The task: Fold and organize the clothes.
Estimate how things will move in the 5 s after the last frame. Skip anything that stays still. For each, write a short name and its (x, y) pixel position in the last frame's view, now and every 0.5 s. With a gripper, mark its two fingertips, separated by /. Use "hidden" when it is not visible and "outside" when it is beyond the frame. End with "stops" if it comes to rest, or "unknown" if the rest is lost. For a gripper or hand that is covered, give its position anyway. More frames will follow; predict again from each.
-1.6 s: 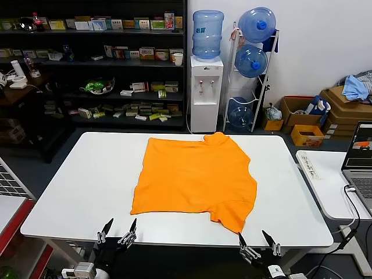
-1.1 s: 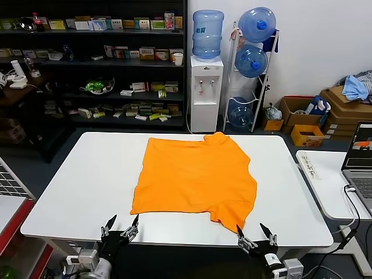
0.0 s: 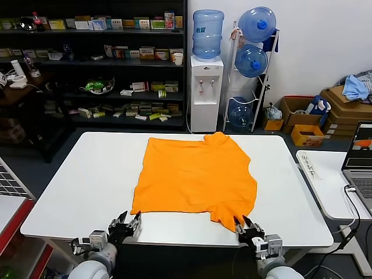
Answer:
orange T-shirt: (196, 178) (197, 183) (199, 189) (200, 191) (200, 180) (199, 177) (199, 176) (199, 176) (199, 176) (199, 176) (201, 180)
robot's left gripper: (127, 209)/(141, 209) (133, 208)/(135, 208) (132, 216)/(133, 216) (134, 213)/(136, 213) (141, 185)/(142, 185) (140, 173)/(142, 173) (132, 178)/(145, 178) (128, 193)/(149, 194) (129, 195)/(148, 195) (135, 193)/(146, 193) (138, 194)/(140, 194)
robot's right gripper: (244, 216)/(237, 217) (243, 217)/(242, 217) (252, 233)/(250, 233) (253, 213)/(251, 212) (249, 184)/(247, 184) (244, 178)/(242, 178) (257, 181)/(242, 180) (266, 197)/(245, 195) (267, 201)/(247, 199) (262, 202)/(254, 202) (264, 205)/(262, 205)

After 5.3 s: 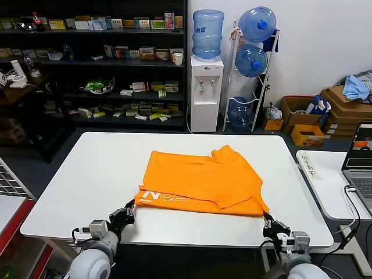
orange T-shirt: (203, 184) (204, 191) (205, 197) (205, 203) (205, 203) (205, 203) (205, 203) (205, 203) (202, 202) (201, 208) (203, 211)
robot's left gripper: (134, 197)/(135, 197) (133, 220)/(134, 220) (123, 203)/(136, 203) (128, 171)/(147, 171) (138, 166)/(155, 165) (143, 165)/(158, 165) (151, 165)/(155, 165) (152, 165)/(153, 165) (148, 163)/(149, 163) (149, 171)/(150, 172) (149, 181)/(153, 182)
robot's right gripper: (269, 215)/(267, 215) (279, 232)/(276, 232) (286, 197)/(268, 197) (269, 164)/(249, 161) (256, 163)/(237, 160) (249, 166)/(234, 164) (243, 166)/(239, 166) (243, 165)/(242, 165) (248, 168)/(247, 168) (256, 180)/(254, 180) (265, 198)/(258, 198)

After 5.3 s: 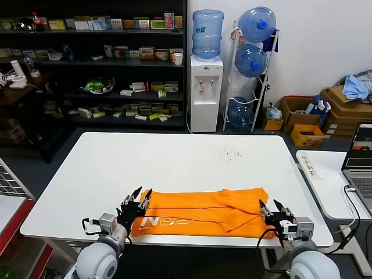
orange T-shirt: (204, 213) (204, 213) (204, 213) (197, 212) (191, 210) (153, 205) (129, 203) (138, 203) (145, 203) stops
robot's left gripper: (142, 185)/(154, 187) (134, 198)/(155, 201) (136, 202)/(152, 204) (144, 205)/(148, 206) (141, 194)/(143, 194) (98, 184)/(100, 184) (65, 181)/(67, 182) (117, 185)/(119, 185) (150, 184)/(152, 184) (162, 186)/(168, 185) (138, 188)/(155, 185)
robot's right gripper: (278, 200)/(262, 200) (290, 201)/(265, 199) (292, 202)/(266, 199) (292, 201)/(266, 199) (289, 198)/(264, 195) (286, 196)/(261, 193) (282, 197)/(258, 194) (283, 203)/(259, 199) (281, 203)/(258, 200) stops

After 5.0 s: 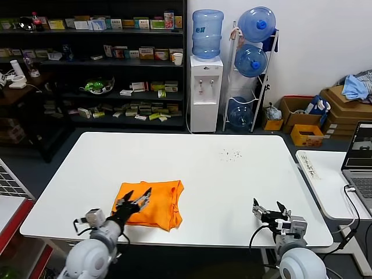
orange T-shirt: (148, 204) (148, 204) (148, 204) (148, 204) (145, 203) (129, 198) (82, 191) (106, 187) (155, 196) (168, 198) (180, 201)
robot's left gripper: (138, 188)/(155, 185) (107, 192)/(126, 192) (106, 195)/(125, 196) (115, 196)/(126, 197) (122, 190)/(124, 190) (110, 176)/(112, 176) (62, 166)/(64, 166) (107, 166)/(108, 167) (178, 177)/(180, 177) (202, 180)/(204, 179) (177, 173)/(191, 172)
robot's right gripper: (280, 202)/(256, 198) (279, 200)/(256, 197) (279, 201)/(256, 197) (280, 200)/(257, 197) (280, 200)/(257, 197) (277, 198)/(253, 194) (275, 196)/(252, 193) (284, 203)/(260, 198) (295, 208)/(271, 202) (297, 194)/(273, 189) (292, 179)/(268, 177)

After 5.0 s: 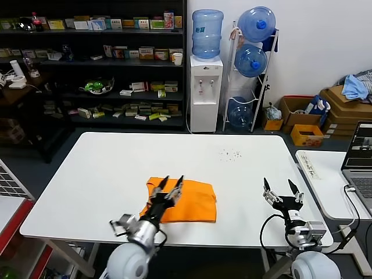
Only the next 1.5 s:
robot's left gripper: (177, 173)/(191, 172) (116, 193)/(137, 194) (102, 200)/(125, 202) (100, 202)/(124, 205)
robot's right gripper: (292, 179)/(268, 177) (282, 183)/(257, 185) (279, 186)/(254, 188) (278, 188)/(253, 190)

